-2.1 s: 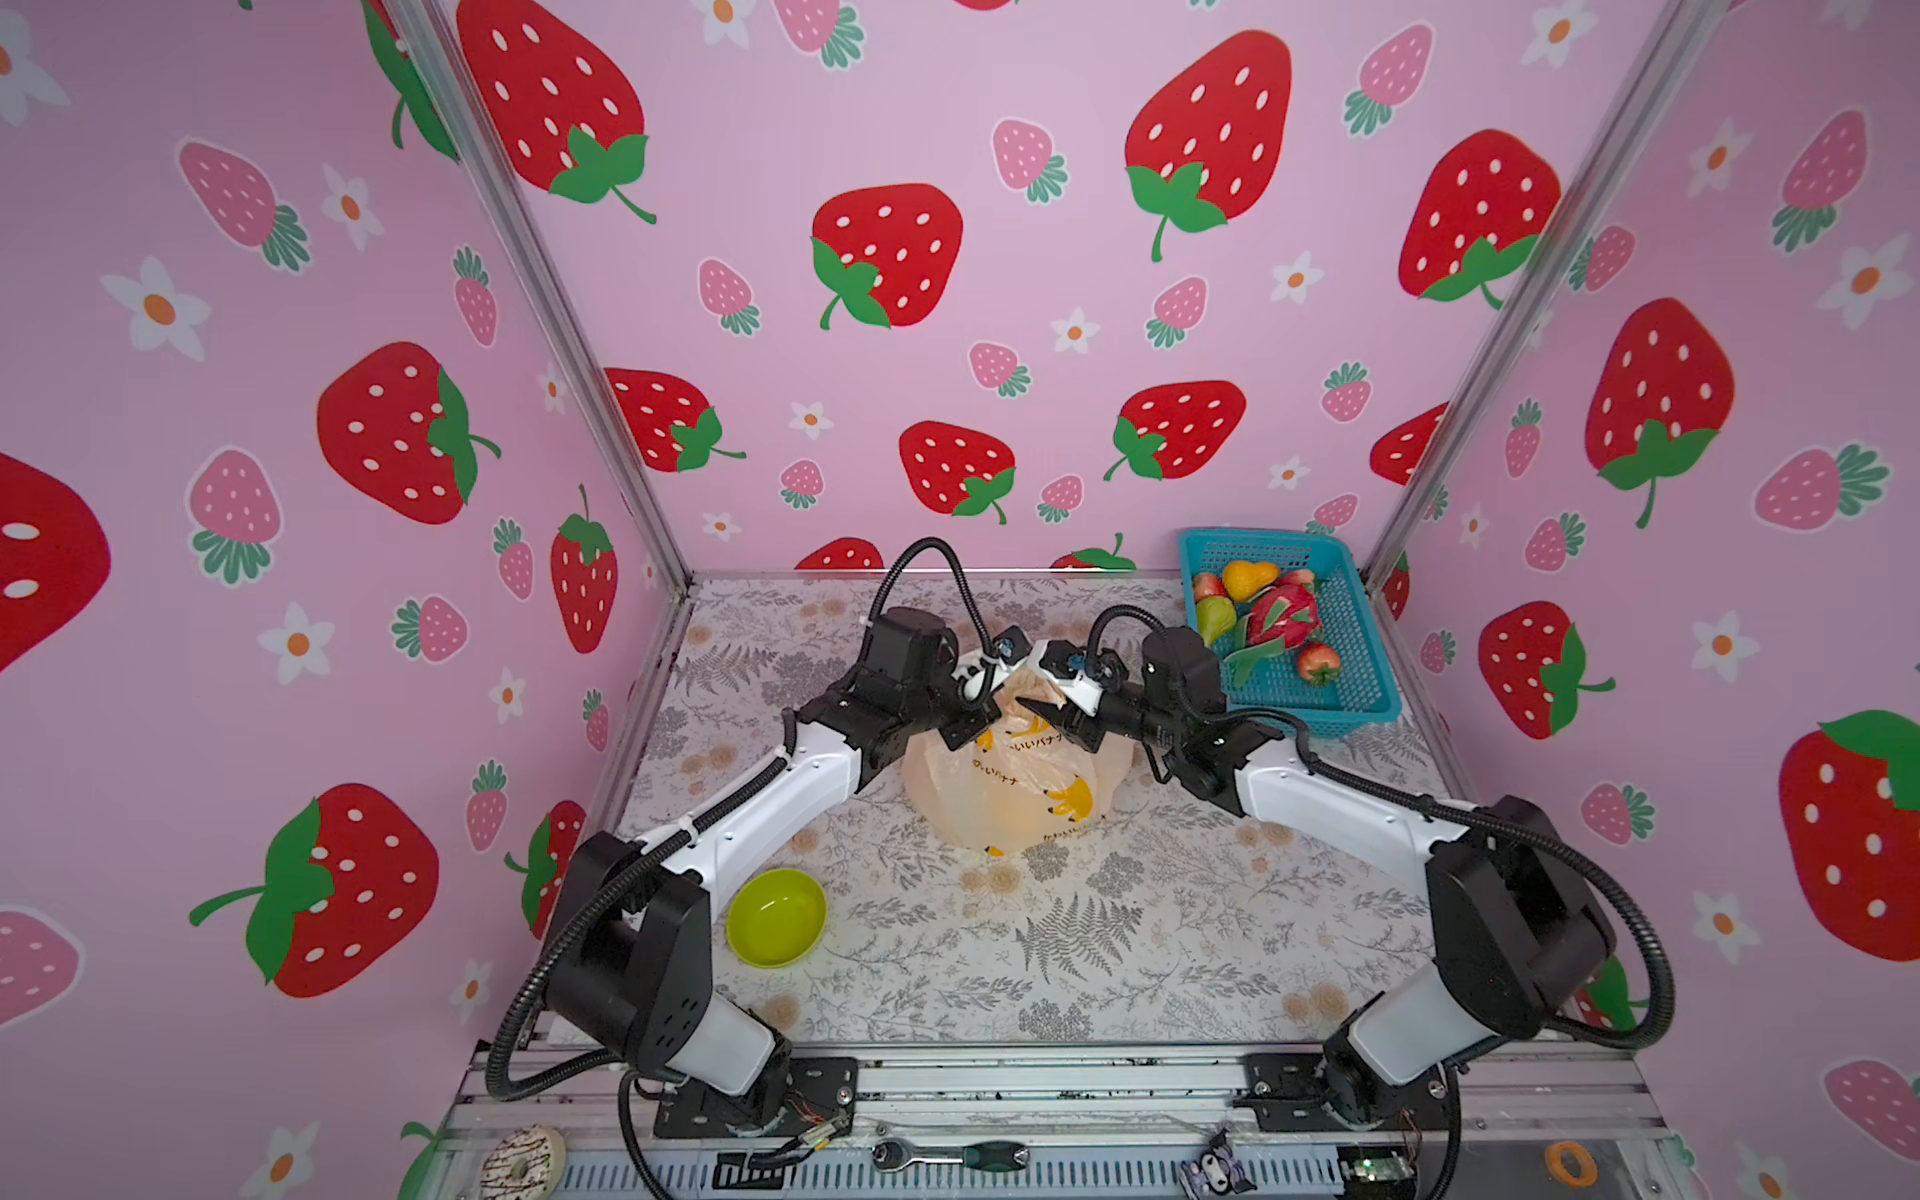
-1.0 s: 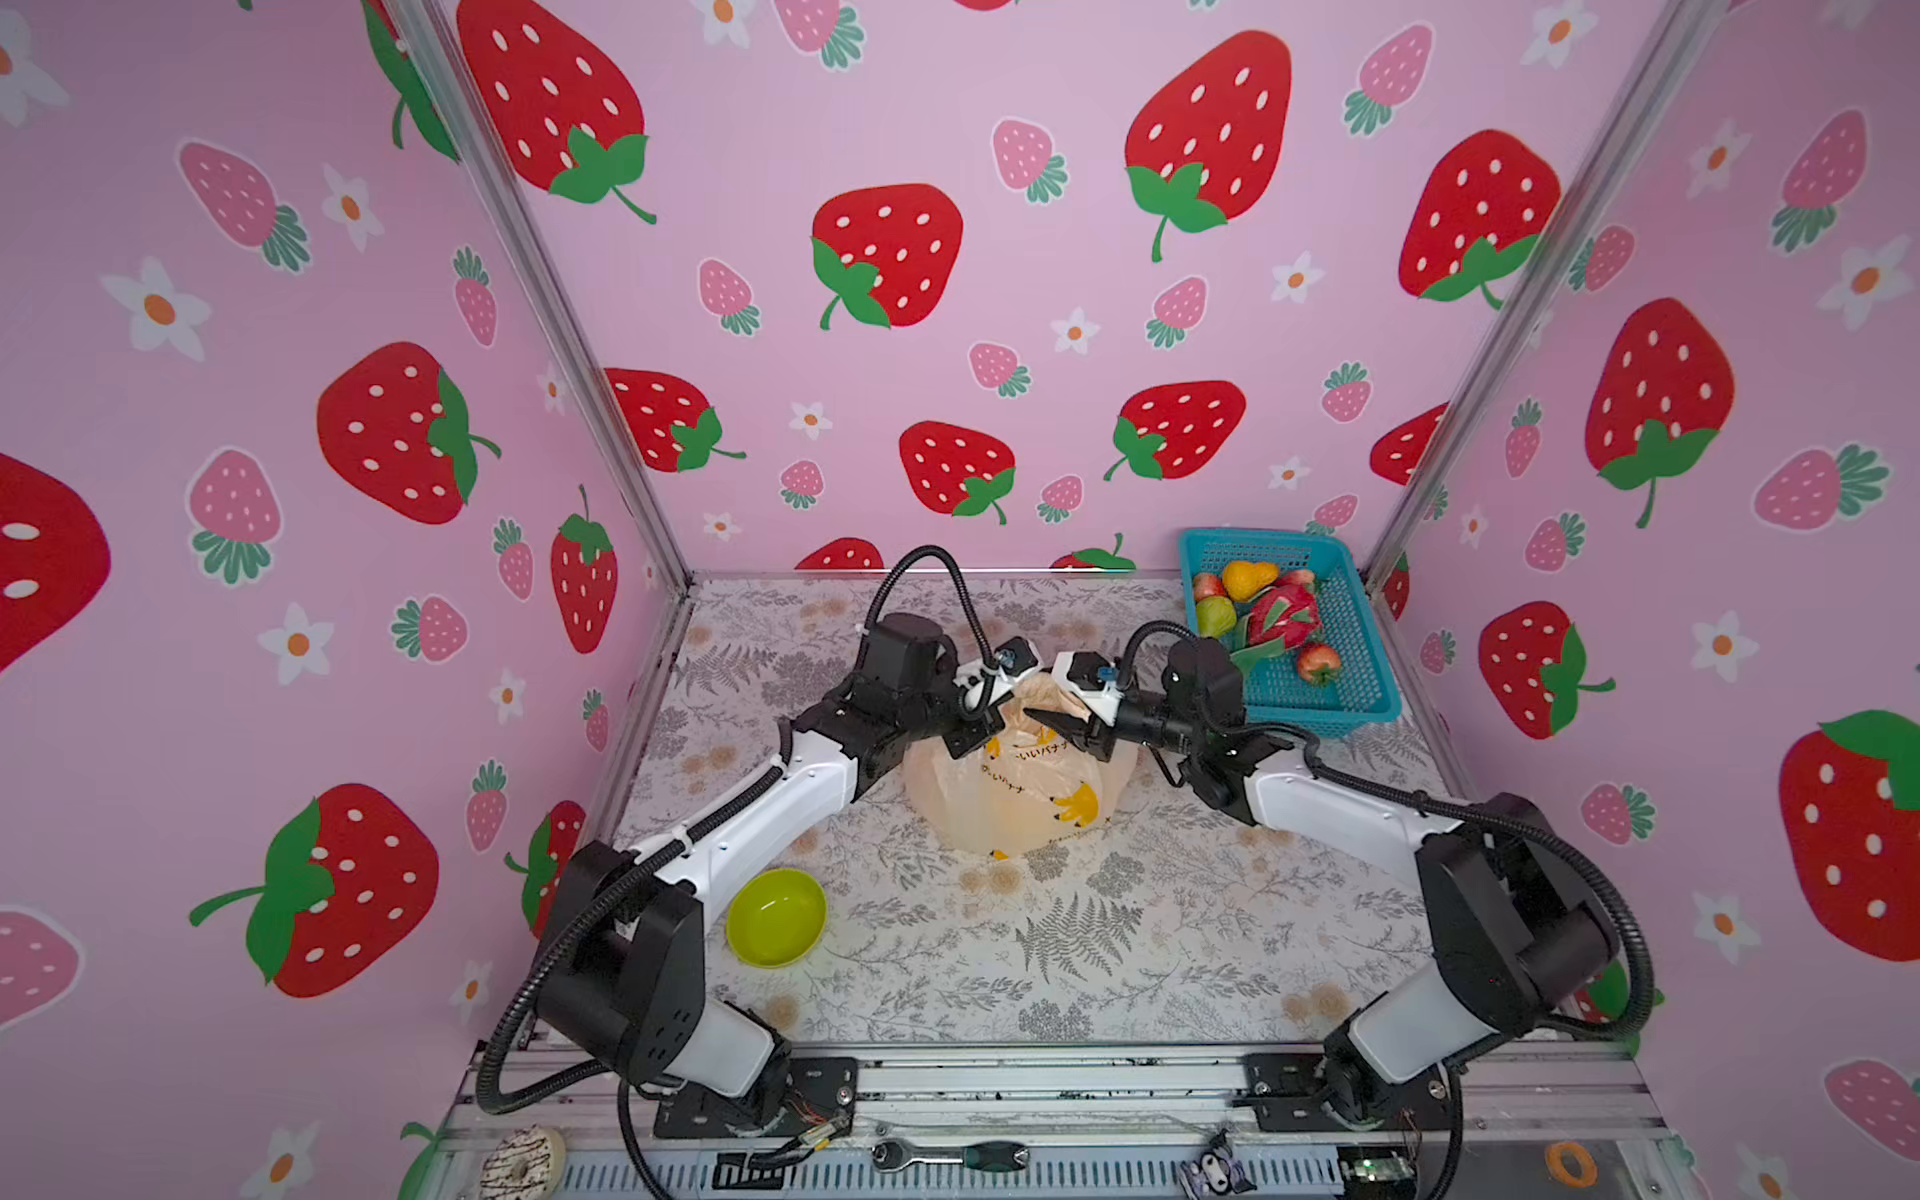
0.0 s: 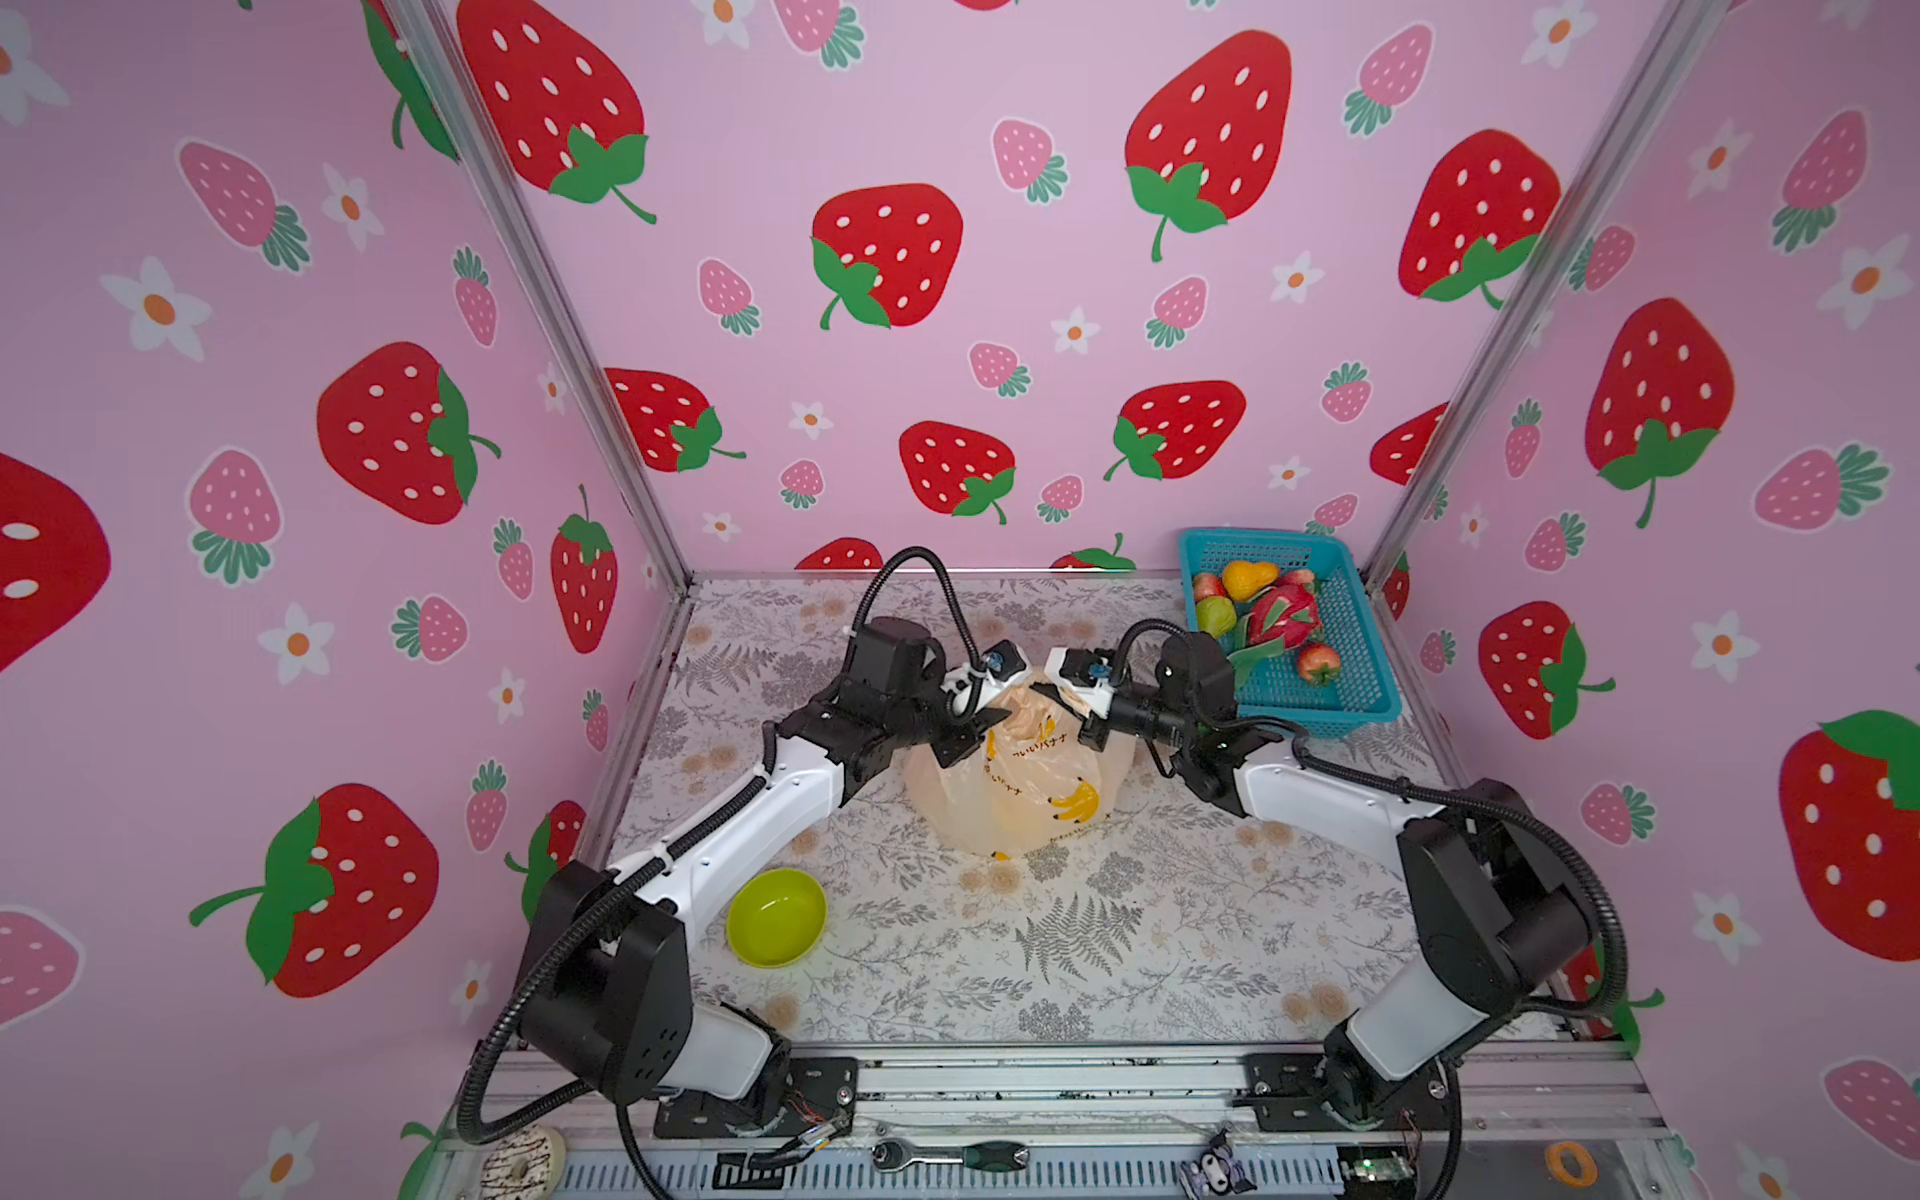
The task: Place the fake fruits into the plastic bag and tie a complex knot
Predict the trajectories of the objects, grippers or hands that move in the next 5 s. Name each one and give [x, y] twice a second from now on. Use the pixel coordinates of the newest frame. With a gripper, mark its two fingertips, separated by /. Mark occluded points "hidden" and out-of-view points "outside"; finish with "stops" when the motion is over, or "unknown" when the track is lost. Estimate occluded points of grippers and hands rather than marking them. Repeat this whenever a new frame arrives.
beige plastic bag with yellow print: [1017, 768] [1020, 759] [1021, 770] [1029, 784] [1032, 788] [1032, 789] [1029, 786] [1035, 789] stops
robot's left gripper: [996, 693]/[1007, 714] [998, 693]/[1000, 697] [1035, 711]/[1037, 712] [1050, 725]/[1054, 728] [1048, 726]/[1051, 728] [1058, 733]/[1080, 756] [977, 694]/[1000, 713] [1036, 745]/[1053, 762] [1056, 758]/[1076, 776] [1041, 774]/[1058, 791] [1001, 741]/[1022, 761]
robot's right gripper: [1029, 682]/[1029, 682] [1035, 669]/[1035, 669] [1040, 658]/[1040, 658] [1039, 685]/[1041, 684] [1038, 697]/[1039, 695] [1036, 702]/[1036, 701] [1035, 713]/[1035, 713] [1040, 711]/[1040, 711] [1051, 726]/[1051, 726] stops

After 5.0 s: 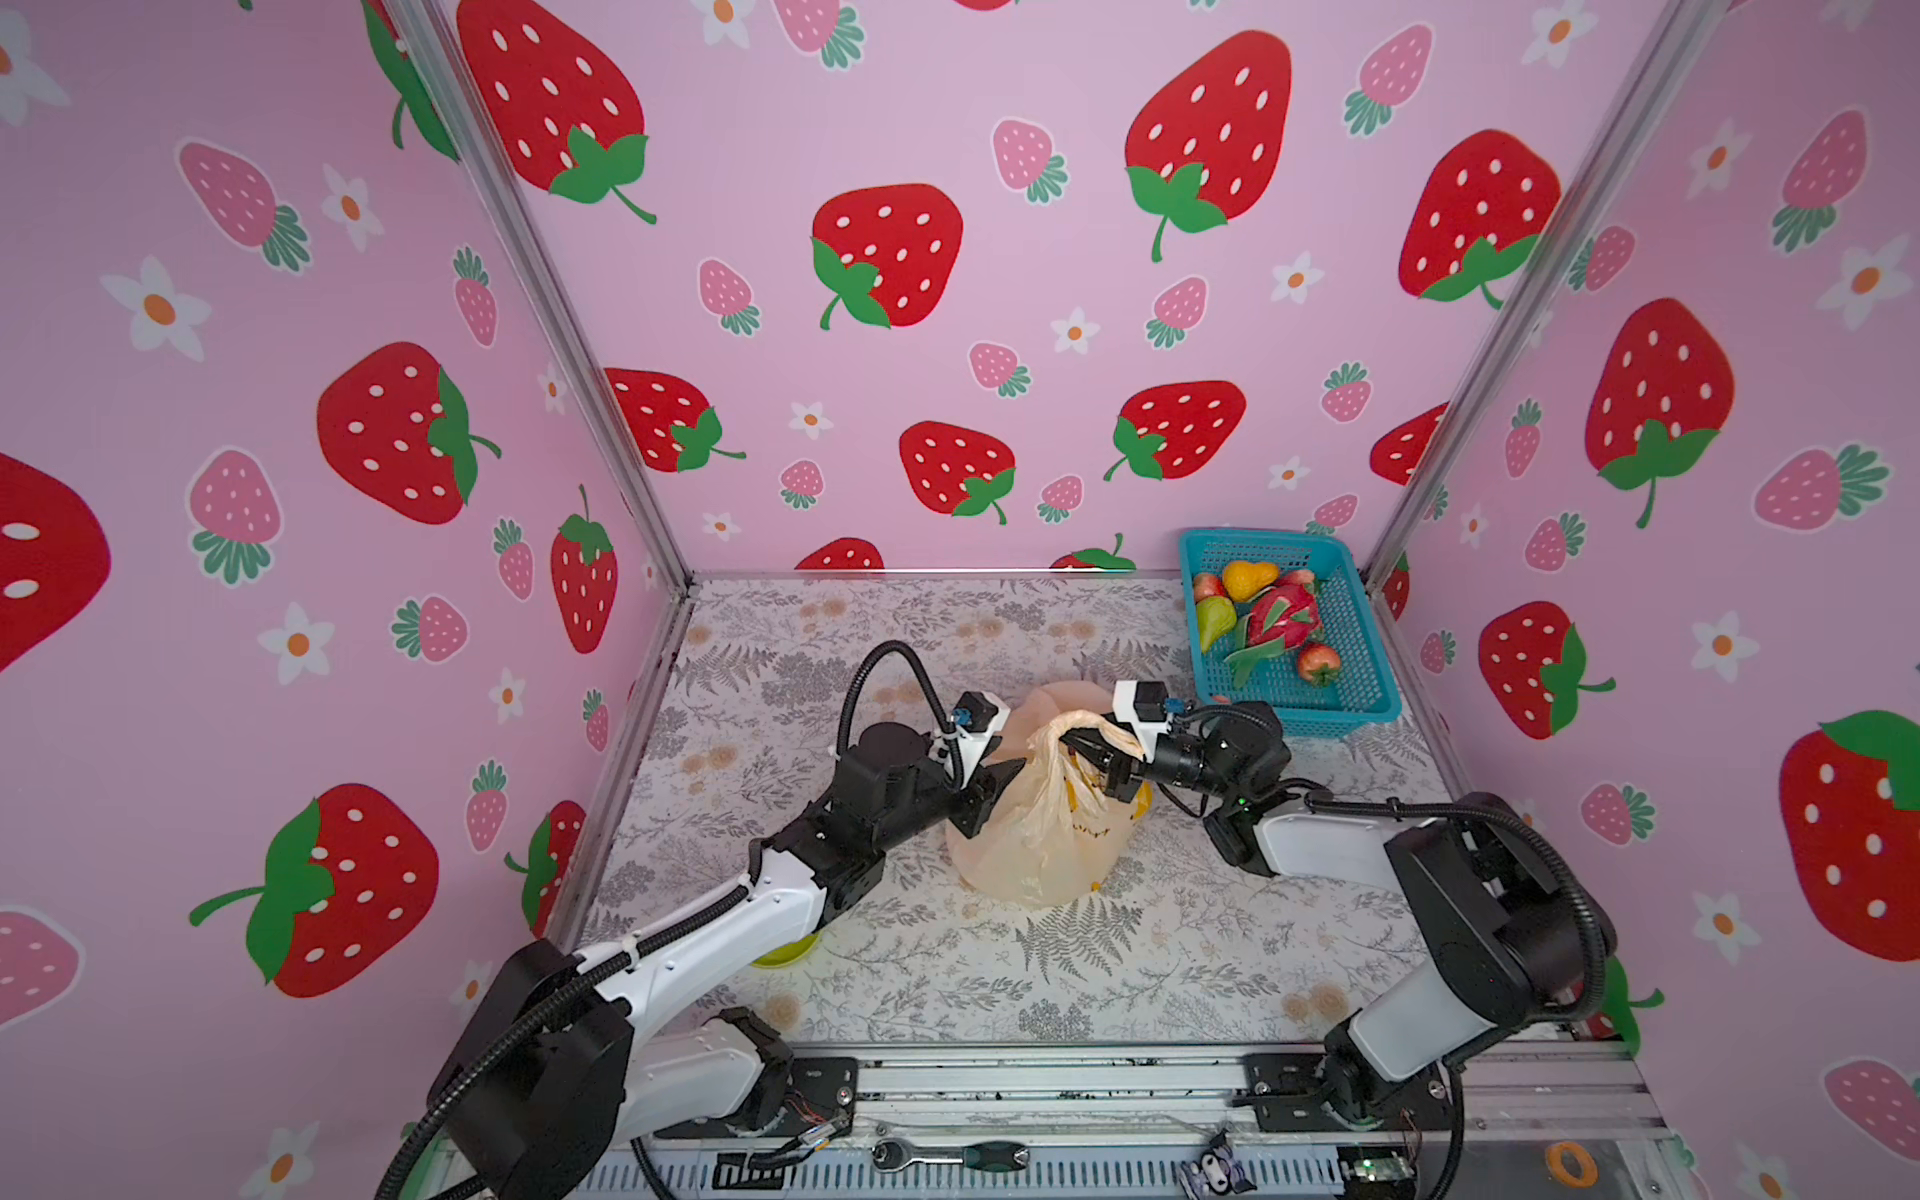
robot's right gripper: [1052, 735]/[1052, 735] [1051, 737]/[1051, 737] [1050, 736]/[1050, 736] [1049, 736]/[1049, 736] [1049, 737]/[1049, 737] [1048, 735]/[1049, 731] [1060, 736]/[1077, 697] [1102, 736]/[1126, 702] [1089, 745]/[1103, 724] [1093, 741]/[1108, 718] [1105, 717]/[1106, 717]

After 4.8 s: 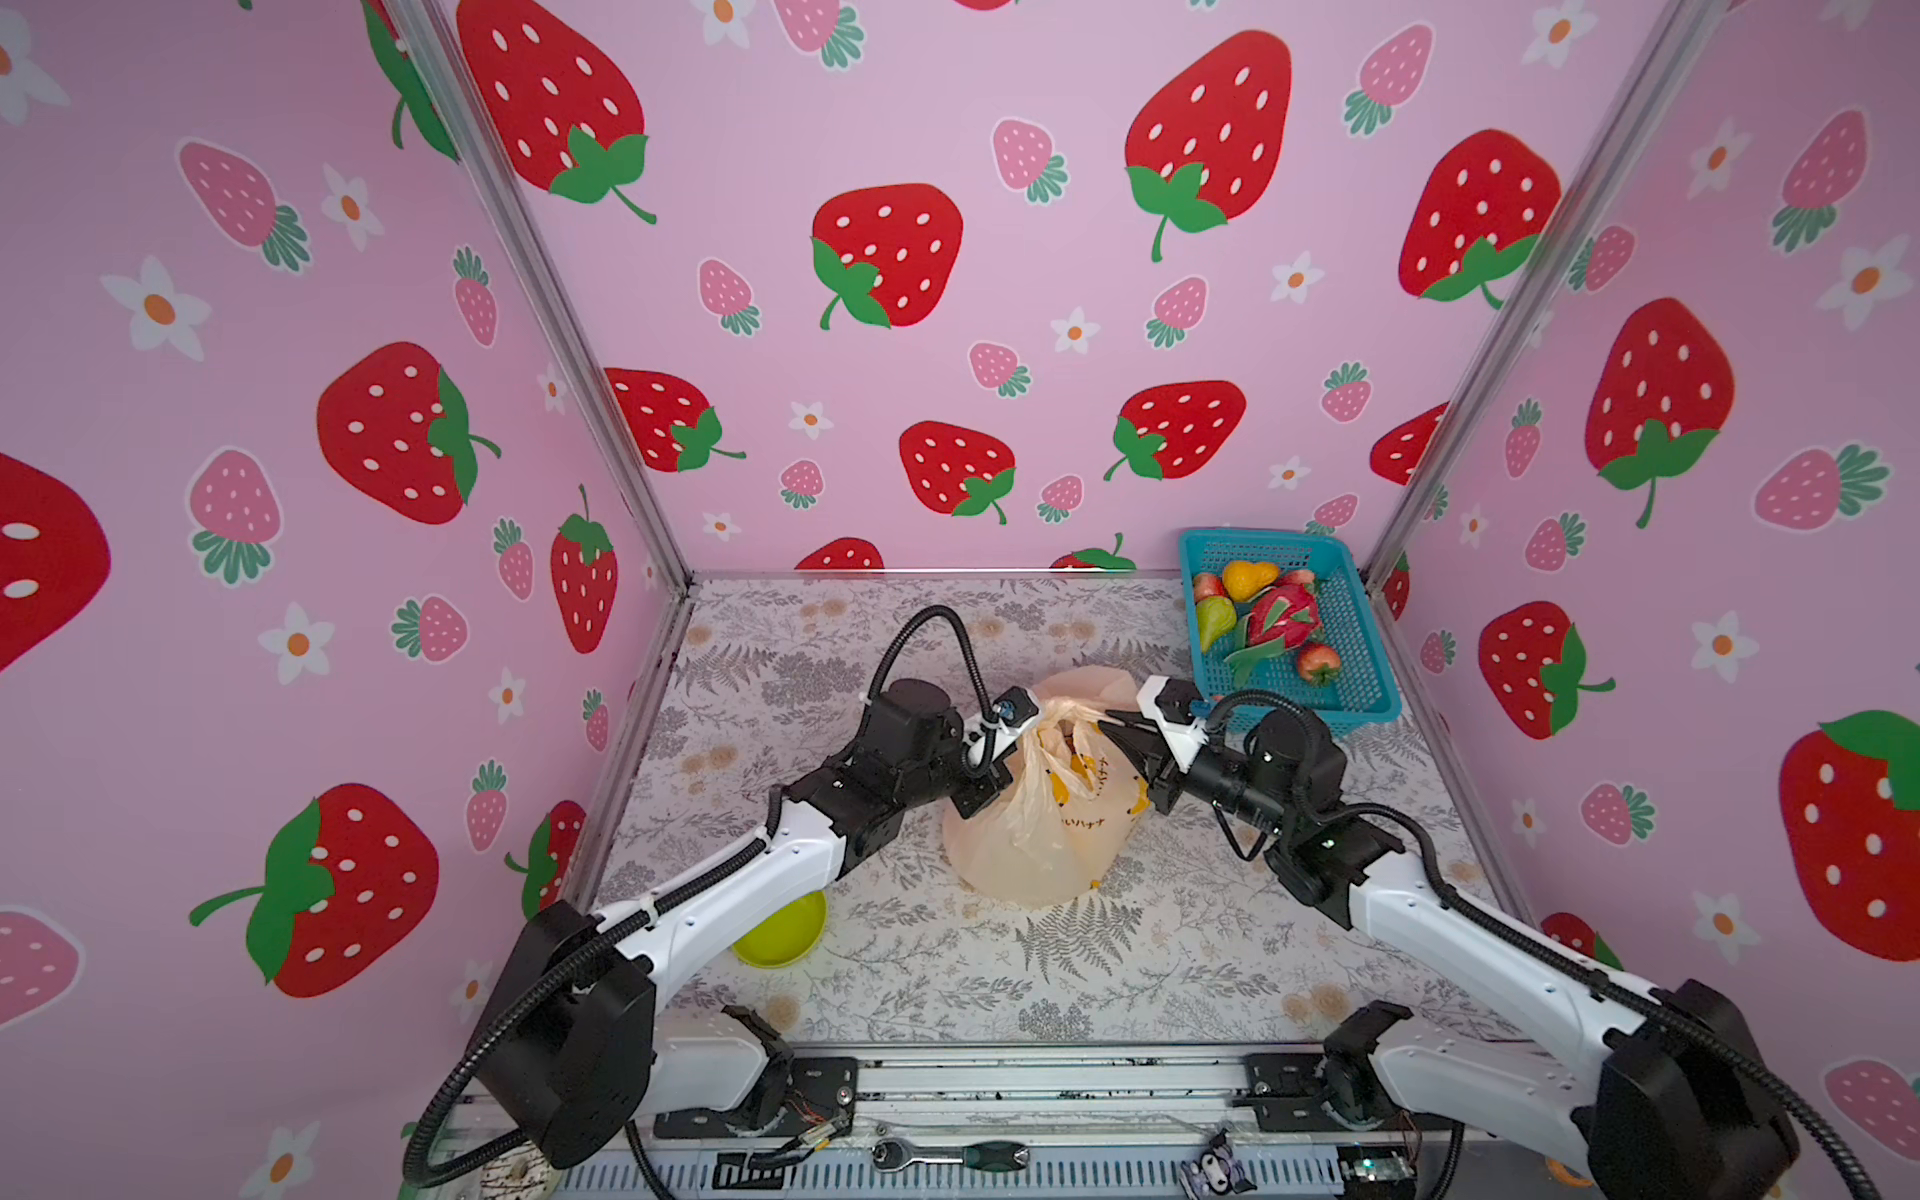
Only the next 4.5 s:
robot's left gripper: [1019, 744]/[1019, 745] [995, 721]/[995, 722] [945, 703]/[946, 703] [905, 724]/[906, 724] [911, 736]/[915, 736] [839, 712]/[892, 715] [727, 730]/[806, 715] [738, 744]/[810, 732] [769, 744]/[838, 739] [769, 741]/[837, 736]
robot's right gripper: [1100, 726]/[1104, 719] [1127, 718]/[1127, 718] [1146, 739]/[1146, 739] [1152, 766]/[1152, 766] [1161, 773]/[1165, 772] [1202, 716]/[1255, 708] [1240, 739]/[1316, 750] [1278, 731]/[1354, 747] stops

